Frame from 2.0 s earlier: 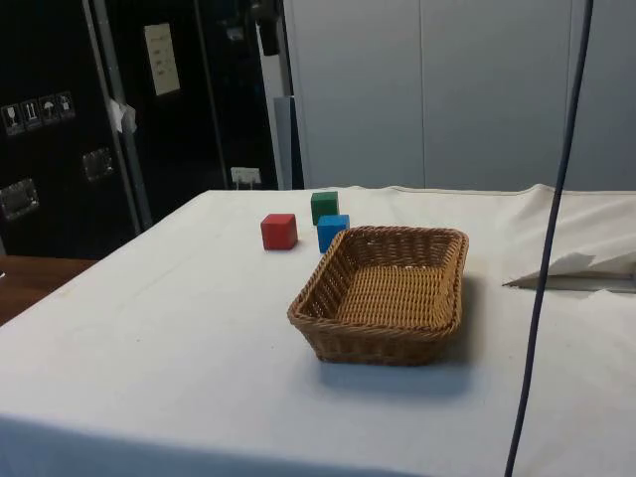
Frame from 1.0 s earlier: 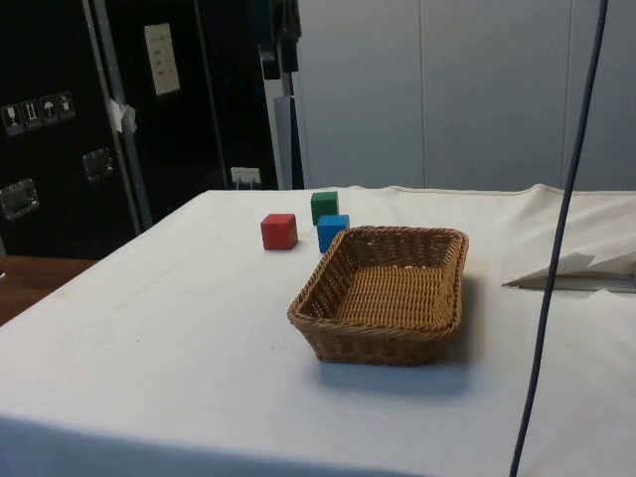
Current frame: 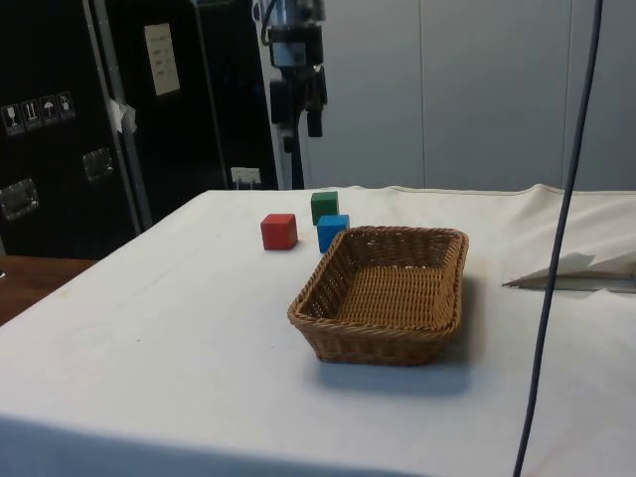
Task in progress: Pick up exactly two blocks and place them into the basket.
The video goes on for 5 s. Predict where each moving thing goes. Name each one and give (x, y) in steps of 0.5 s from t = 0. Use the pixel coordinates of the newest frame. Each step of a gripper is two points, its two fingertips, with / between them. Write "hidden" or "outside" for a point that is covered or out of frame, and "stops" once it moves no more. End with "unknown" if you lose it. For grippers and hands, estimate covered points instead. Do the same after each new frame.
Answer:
blue cube: (333, 234) (333, 234) (333, 234) (333, 234) (333, 234) (333, 234) (333, 234) (331, 213) (332, 184) (335, 158) (336, 145)
gripper: (290, 149)/(315, 134) (306, 177)/(326, 159) (317, 201)/(331, 181) (328, 225)/(341, 202) (329, 231)/(342, 208) (329, 237)/(339, 218) (329, 241)/(337, 225) (329, 218)/(337, 204) (329, 189)/(338, 176) (331, 162)/(339, 150) (332, 150)/(341, 138)

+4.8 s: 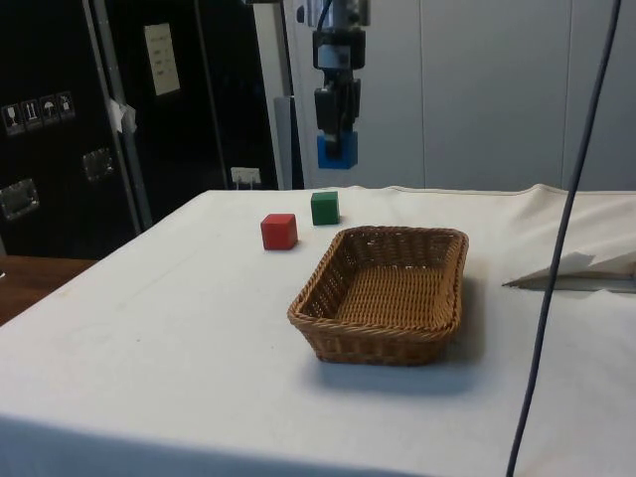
blue cube: (337, 150) (335, 137) (337, 148) (339, 182) (341, 217) (352, 247) (364, 278) (373, 302) stops
gripper: (333, 155)/(342, 142) (331, 143)/(339, 131) (333, 154)/(342, 140) (335, 190)/(344, 173) (337, 227)/(346, 206) (348, 254)/(359, 228) (358, 281)/(372, 250) (366, 299)/(382, 266) (359, 276)/(377, 245) (337, 224)/(358, 199) (302, 211)/(325, 187)

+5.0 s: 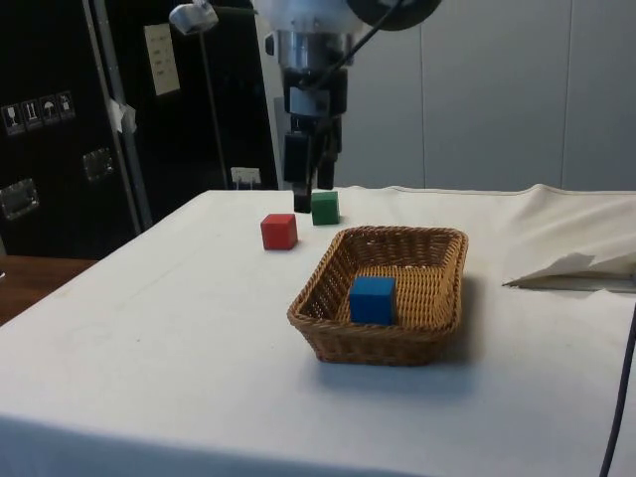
red cube: (279, 232) (279, 232) (279, 232) (279, 232) (279, 232) (279, 232) (279, 232) (279, 232) (284, 228) (284, 212) (291, 187)
gripper: (302, 211)/(325, 187) (284, 208)/(308, 186) (269, 209)/(294, 188) (267, 210)/(291, 188) (259, 220)/(281, 197) (255, 229)/(275, 205) (261, 234)/(277, 209) (266, 235)/(279, 210) (271, 234)/(280, 215) (272, 218)/(279, 202) (277, 192)/(287, 177)

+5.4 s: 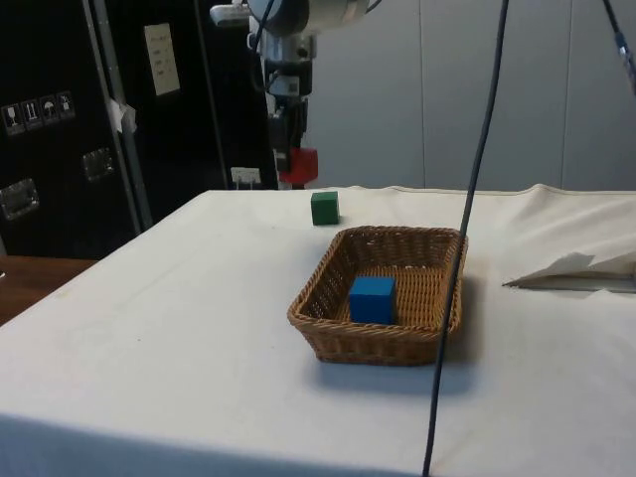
red cube: (298, 166) (311, 143) (336, 143) (355, 147) (367, 154) (370, 166) (373, 178) (376, 200) (378, 228) (376, 255) (370, 266)
gripper: (283, 169)/(294, 156) (296, 146)/(307, 134) (321, 147)/(331, 134) (340, 151)/(350, 138) (352, 158)/(363, 144) (354, 170)/(365, 155) (356, 181)/(368, 166) (359, 204)/(371, 187) (361, 234)/(373, 213) (361, 254)/(376, 232) (357, 254)/(379, 229)

